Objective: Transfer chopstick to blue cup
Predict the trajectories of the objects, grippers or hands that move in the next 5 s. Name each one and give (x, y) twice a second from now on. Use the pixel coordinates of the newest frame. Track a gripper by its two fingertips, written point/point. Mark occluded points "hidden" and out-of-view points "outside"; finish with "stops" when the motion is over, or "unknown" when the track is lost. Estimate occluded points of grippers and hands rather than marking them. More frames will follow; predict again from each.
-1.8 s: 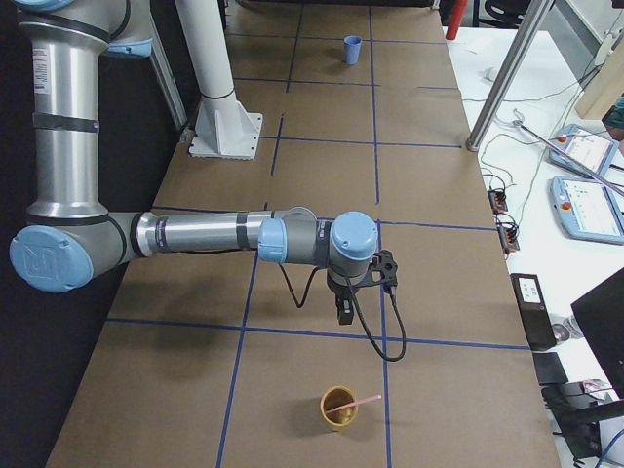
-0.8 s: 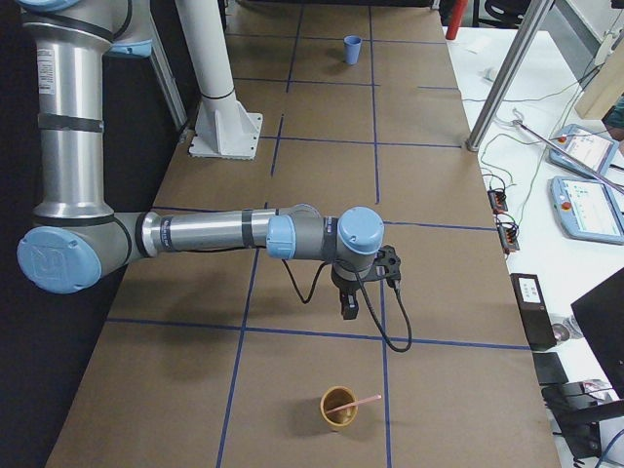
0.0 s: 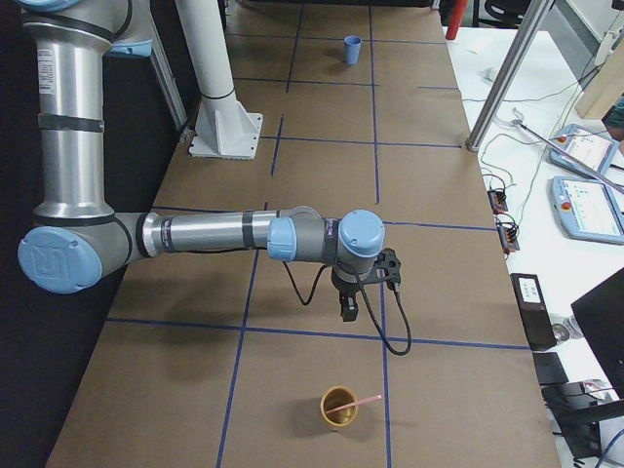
blue cup: (352, 50) (352, 50) (354, 50) (358, 52) (363, 53) (361, 75) (358, 101) (355, 121) (352, 125) stops
left gripper: (349, 322)/(349, 316) (349, 322)/(349, 316) (349, 322)/(349, 316) (349, 322)/(349, 316) (348, 323)/(348, 317) (350, 320)/(350, 314) (353, 316)/(353, 310) (355, 313)/(355, 307) (355, 311)/(355, 305) (356, 312)/(356, 306) (355, 352)/(355, 344)
right gripper: outside outside (357, 34)/(358, 30) (360, 39)/(361, 36) (364, 45)/(365, 42) (362, 67)/(362, 64) (358, 93)/(359, 90) (355, 113)/(355, 110) (353, 117)/(353, 114) (351, 121)/(351, 117) (359, 113)/(359, 109)

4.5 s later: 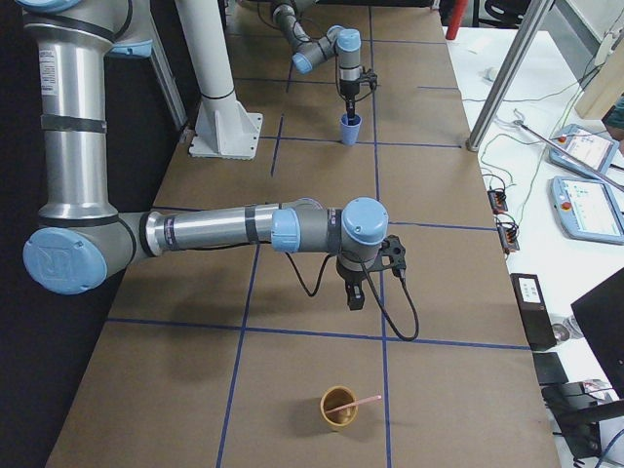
pink chopstick: (353, 404) (353, 404) (353, 404) (353, 404) (353, 404) (353, 404) (364, 382) (379, 351) (395, 319) (394, 253) (384, 167)
left gripper: (356, 310)/(356, 304) (355, 350)/(355, 342) (355, 390)/(355, 380) (354, 430)/(354, 417) (361, 433)/(360, 420) (361, 429)/(360, 420) (368, 403)/(368, 397) (380, 369)/(379, 363) (391, 335)/(391, 330) (390, 268)/(389, 263) (380, 180)/(380, 176)
right gripper: (351, 122)/(351, 118) (359, 113)/(358, 109) (366, 105)/(366, 101) (374, 96)/(373, 92) (374, 96)/(373, 92) (374, 95)/(373, 91) (374, 94)/(373, 90) (373, 93)/(372, 89) (373, 92)/(372, 88) (374, 90)/(373, 86) (376, 88)/(375, 84)

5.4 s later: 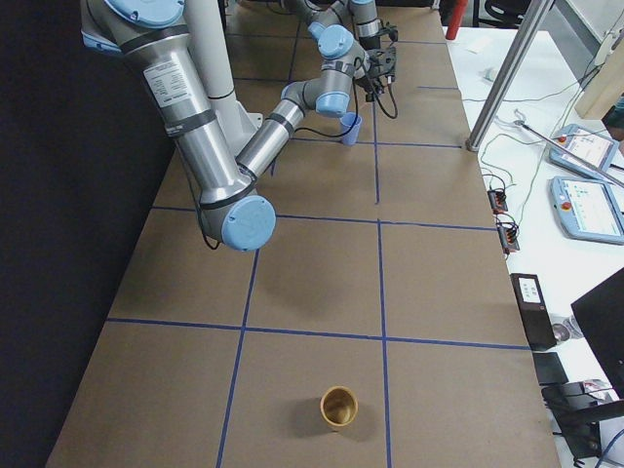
pink chopstick: (374, 89) (362, 98) (360, 108) (359, 117) stops
left gripper: (371, 101)/(372, 98) (357, 102)/(359, 99) (354, 105)/(357, 103) (351, 109)/(356, 106) (367, 147)/(370, 143) (393, 203)/(393, 199) (413, 262)/(411, 257) (399, 337)/(398, 330) (391, 344)/(391, 338) (391, 343)/(391, 336) (392, 335)/(392, 329)

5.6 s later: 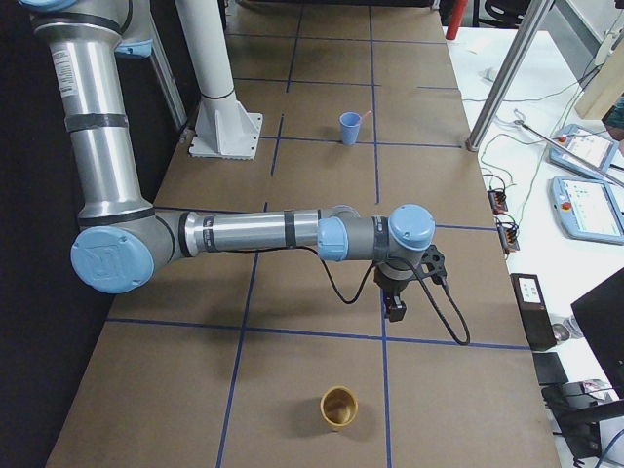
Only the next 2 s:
left gripper: (396, 322)/(395, 315) (389, 313)/(389, 306) (380, 313)/(380, 307) (372, 314)/(372, 308) (363, 316)/(363, 310)

